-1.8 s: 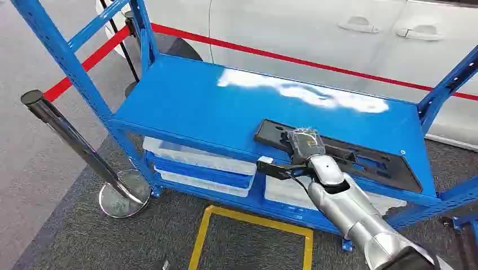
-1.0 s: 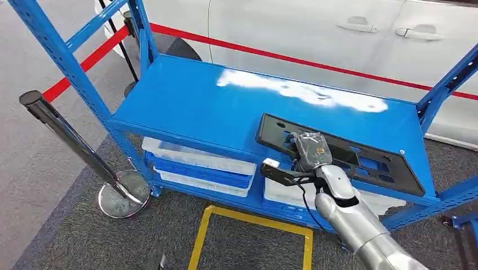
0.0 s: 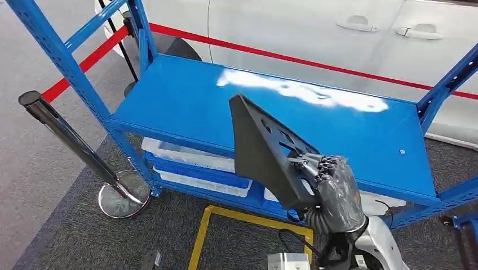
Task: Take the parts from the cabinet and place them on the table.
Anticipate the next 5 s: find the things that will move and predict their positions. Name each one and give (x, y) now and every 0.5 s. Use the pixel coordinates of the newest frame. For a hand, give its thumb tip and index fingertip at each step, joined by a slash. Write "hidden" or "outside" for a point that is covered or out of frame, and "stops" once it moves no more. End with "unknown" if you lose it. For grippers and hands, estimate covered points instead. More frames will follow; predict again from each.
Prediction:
black plastic panel: (282, 154) (294, 183) (294, 185) (292, 187) (294, 189) (295, 191) (297, 193) (298, 194) stops
right robot hand: (297, 198)/(288, 160) (310, 221)/(304, 180) (310, 222)/(302, 182) (309, 225)/(302, 184) (311, 227)/(304, 186) (313, 228)/(305, 188) (314, 229)/(307, 189) (315, 231)/(307, 191) (316, 232)/(308, 192) stops

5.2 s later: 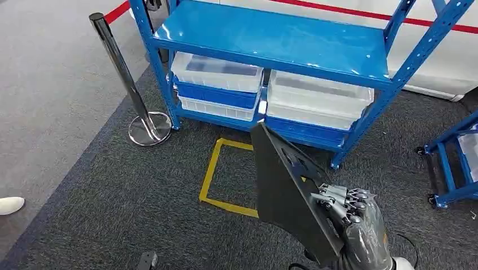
black plastic panel: (302, 195) (305, 198) (308, 200) (311, 198) (309, 199) (314, 199) (317, 198) (321, 196) (326, 194) (331, 192) (333, 191)
right robot hand: (318, 233)/(311, 195) (321, 235)/(314, 196) (323, 236)/(316, 198) (327, 236)/(320, 198) (327, 236)/(320, 198) (331, 236)/(324, 199) (334, 235)/(327, 198) (337, 234)/(331, 197) (342, 232)/(338, 197) (345, 231)/(344, 196) (346, 230)/(346, 196)

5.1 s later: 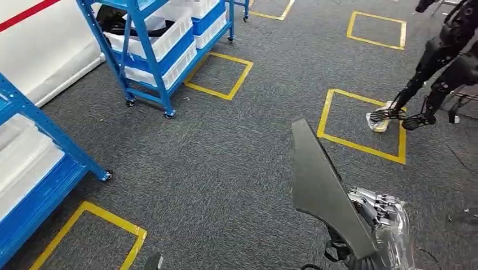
black plastic panel: (333, 191) (340, 192) (351, 192) (374, 198) (403, 202) (416, 197) (423, 192) (428, 193) stops
right robot hand: (346, 230)/(347, 195) (346, 229)/(346, 195) (346, 226)/(343, 193) (354, 224)/(348, 194) (373, 222)/(366, 194) (387, 217)/(379, 189) (395, 214)/(387, 185) (399, 214)/(391, 185) (401, 215)/(393, 186) stops

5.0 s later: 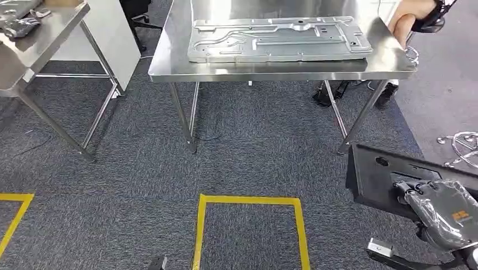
black plastic panel: (430, 192) (432, 193) (408, 166) (350, 150) (315, 157) (319, 159) (311, 163) (304, 166) (286, 169) (276, 171) (268, 173)
right robot hand: (403, 213)/(396, 185) (405, 213)/(397, 185) (377, 186)/(365, 160) (311, 174)/(295, 151) (274, 188)/(256, 166) (275, 190)/(257, 170) (270, 195)/(252, 176) (263, 198)/(245, 180) (247, 202)/(227, 185) (237, 206)/(217, 191) (230, 211)/(208, 198)
human hand on the right: outside outside outside outside outside outside outside (404, 29)/(409, 37) (441, 35)/(447, 44) (447, 35)/(454, 45) (446, 35)/(454, 45)

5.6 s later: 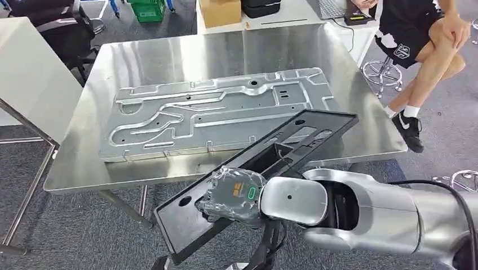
black plastic panel: (259, 176) (280, 168) (303, 160) (331, 155) (354, 148) (370, 140) (374, 134) (323, 131) (265, 142) (247, 161) (242, 172)
right robot hand: (220, 216)/(198, 206) (242, 202)/(221, 188) (264, 190)/(244, 173) (287, 185)/(268, 167) (307, 169)/(291, 151) (321, 152)/(307, 135) (327, 138)/(314, 121) (281, 141)/(265, 125) (230, 165)/(208, 150) (213, 190)/(191, 176) (210, 201)/(187, 189)
human hand on the left: (373, 1)/(371, 6) (377, 7)/(380, 13) (380, 14)/(386, 20) (376, 19)/(384, 25) (375, 15)/(386, 27) (374, 12)/(387, 27) stops
human hand on the right: (445, 34)/(453, 45) (422, 41)/(428, 52) (401, 46)/(404, 56) (389, 42)/(388, 53) (398, 45)/(397, 54) (405, 47)/(405, 56) (403, 47)/(403, 56) stops

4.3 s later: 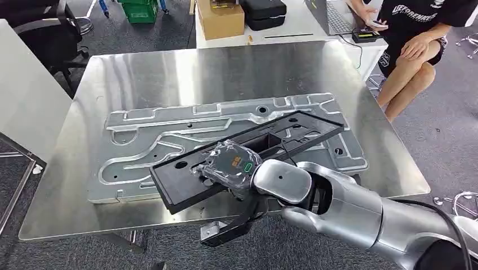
black plastic panel: (249, 156) (243, 169) (240, 176) (238, 178) (237, 178) (234, 180) (243, 178) (267, 166) (272, 166) (264, 170) (261, 189)
right robot hand: (214, 184)/(192, 169) (211, 198)/(188, 185) (208, 205)/(186, 193) (206, 208)/(184, 196) (205, 210)/(182, 198) (205, 211)/(182, 200) (213, 207)/(191, 196) (237, 194)/(216, 180) (242, 192)/(220, 178) (242, 205)/(207, 169) (232, 222)/(207, 172)
human hand on the left: (376, 10)/(387, 28) (376, 10)/(387, 28) (378, 14)/(388, 30) (378, 15)/(387, 32) (378, 17)/(386, 34) (388, 22)/(395, 40) (384, 19)/(392, 37) (384, 19)/(392, 37) (382, 27)/(391, 37) (388, 26)/(393, 33) (417, 24)/(412, 32)
human hand on the right: (403, 48)/(401, 57) (403, 48)/(401, 57) (402, 51)/(399, 60) (402, 52)/(400, 62) (403, 54)/(400, 63) (409, 60)/(407, 69) (407, 57)/(405, 66) (405, 58)/(403, 67) (406, 57)/(404, 66) (409, 54)/(406, 63) (414, 51)/(411, 59)

